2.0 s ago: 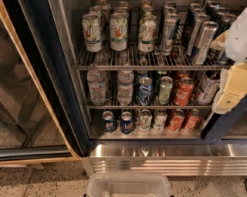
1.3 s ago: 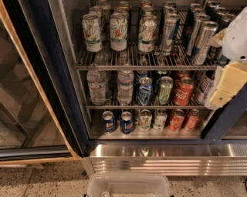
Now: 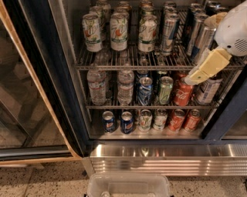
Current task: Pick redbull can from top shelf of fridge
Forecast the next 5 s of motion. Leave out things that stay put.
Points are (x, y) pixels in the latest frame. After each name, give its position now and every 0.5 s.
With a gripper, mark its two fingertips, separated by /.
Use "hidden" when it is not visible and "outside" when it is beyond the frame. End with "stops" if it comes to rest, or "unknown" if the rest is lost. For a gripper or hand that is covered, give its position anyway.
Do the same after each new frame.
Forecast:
robot gripper with yellow fingers: (186, 81)/(205, 23) (179, 85)/(201, 27) (167, 82)/(197, 29) (154, 75)/(194, 28) (151, 73)/(194, 28) (144, 70)/(190, 26) (139, 64)/(191, 23) (137, 58)/(192, 22) (135, 54)/(189, 21) (133, 51)/(185, 21) (132, 49)/(184, 22)

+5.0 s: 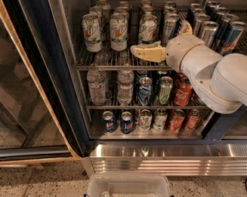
robot gripper with yellow fingers: (132, 49)/(184, 22) (133, 48)/(186, 26) (135, 47)/(185, 28) (137, 45)/(184, 28) (140, 43)/(183, 29) (145, 42)/(189, 28) (150, 41)/(194, 28) (150, 41)/(193, 28) (149, 39)/(190, 26) (150, 38)/(187, 25) (153, 35)/(182, 26)

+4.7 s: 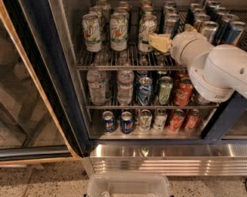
robot gripper with yellow fingers: (150, 37)/(187, 25) (155, 34)/(180, 27) (155, 34)/(179, 27) (154, 35)/(181, 27) (153, 36)/(183, 27) (154, 35)/(182, 27) (154, 34)/(182, 27) (153, 33)/(183, 27) (154, 33)/(183, 28) (155, 31)/(184, 27) (157, 29)/(183, 26)

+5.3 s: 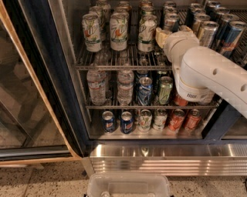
silver and blue Red Bull can: (169, 34) (169, 34) (170, 34) (170, 34) (171, 35) (173, 35) (174, 35) (174, 33) (172, 30) (171, 27) (172, 27)
robot gripper with yellow fingers: (158, 29)/(183, 27) (159, 29)/(182, 27) (161, 28)/(181, 27) (161, 28)/(181, 27) (162, 28)/(182, 27) (163, 28)/(184, 27) (164, 28)/(185, 27) (164, 25)/(185, 24) (161, 22)/(183, 20) (160, 20)/(183, 18) (160, 18)/(183, 17)

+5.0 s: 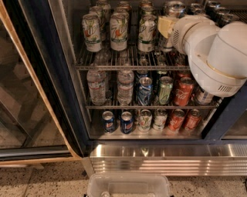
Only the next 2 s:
silver and blue Red Bull can: (172, 27) (175, 27) (176, 27) (176, 29) (177, 30)
robot gripper with yellow fingers: (160, 18)/(183, 17) (162, 18)/(186, 17) (164, 18)/(188, 18) (164, 20)/(188, 19) (164, 21)/(189, 20)

